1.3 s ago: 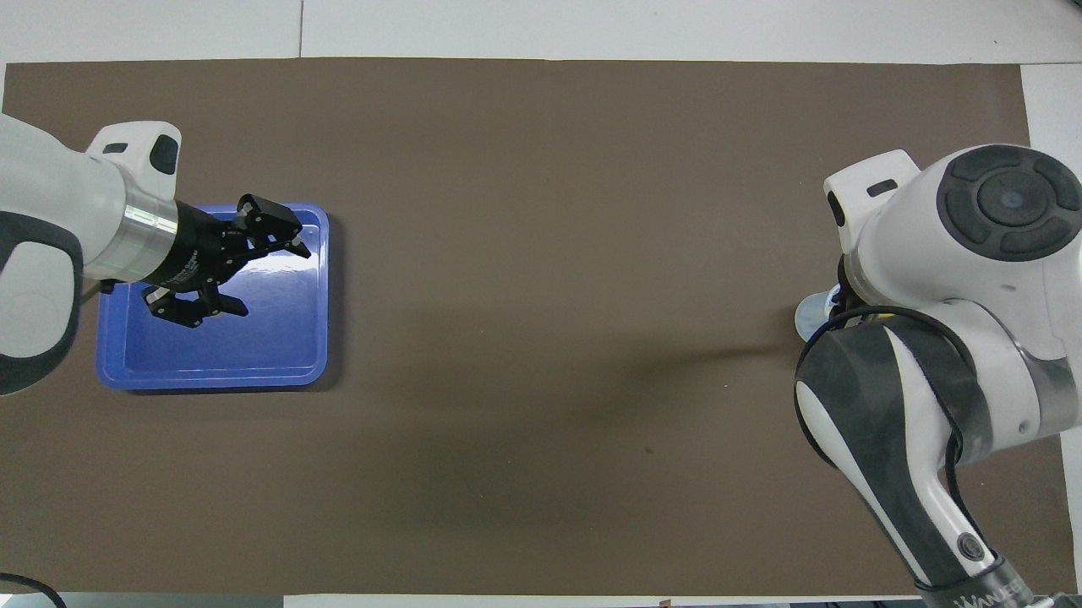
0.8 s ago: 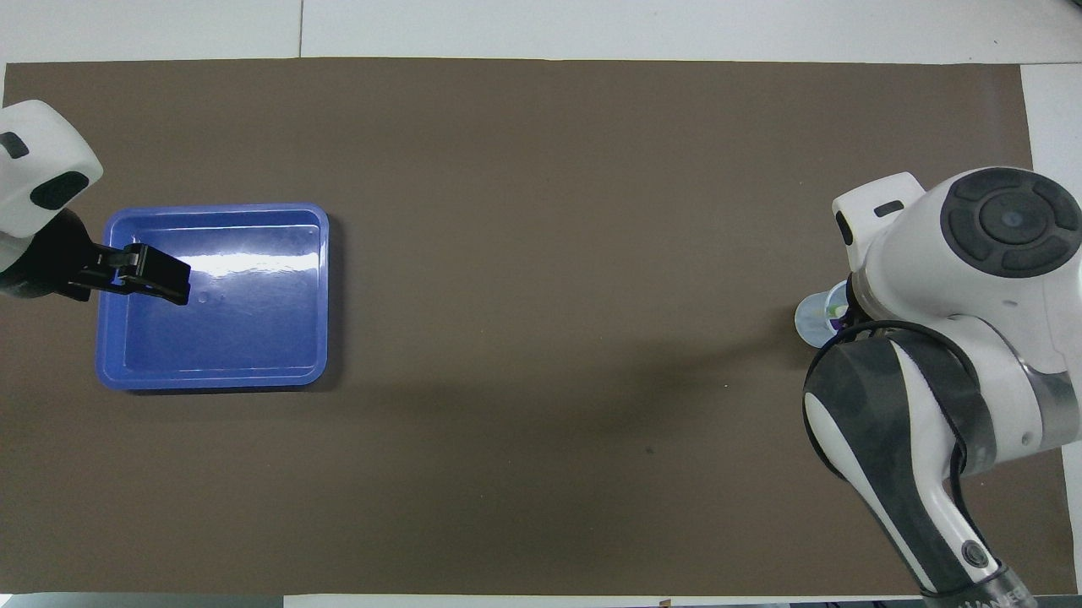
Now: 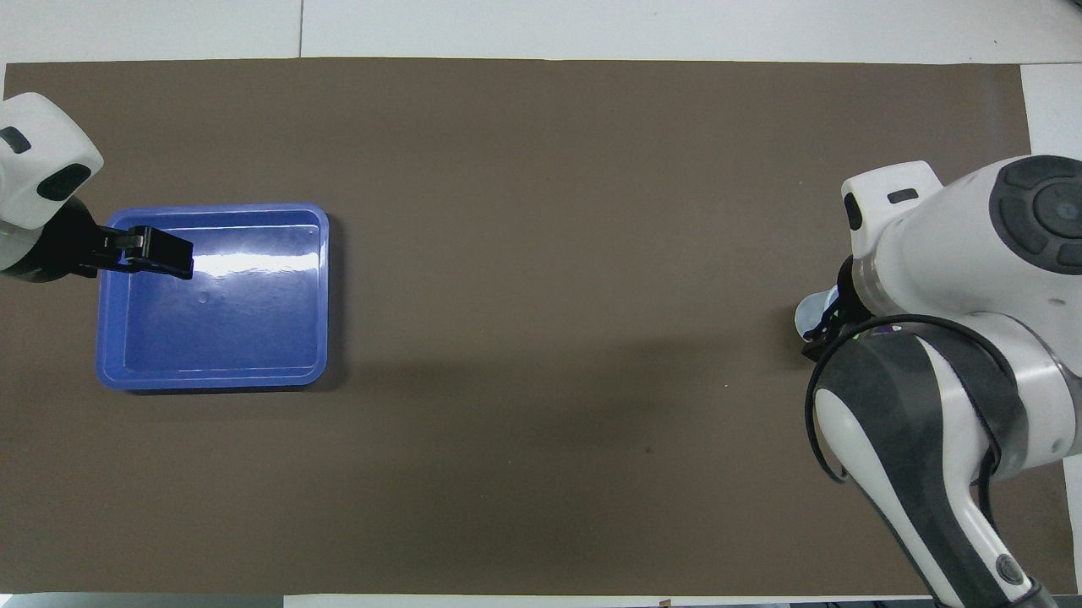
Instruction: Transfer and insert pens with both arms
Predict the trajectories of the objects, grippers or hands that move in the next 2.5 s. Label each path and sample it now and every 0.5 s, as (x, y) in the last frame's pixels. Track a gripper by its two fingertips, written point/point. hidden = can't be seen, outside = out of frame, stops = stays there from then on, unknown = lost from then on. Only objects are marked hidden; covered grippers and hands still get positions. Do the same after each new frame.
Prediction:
robot's right gripper: (856, 271)/(811, 334) (897, 291)/(826, 333) (996, 292)/(909, 314) (1014, 296)/(928, 313) (1011, 290)/(925, 308) (1029, 291)/(941, 307)

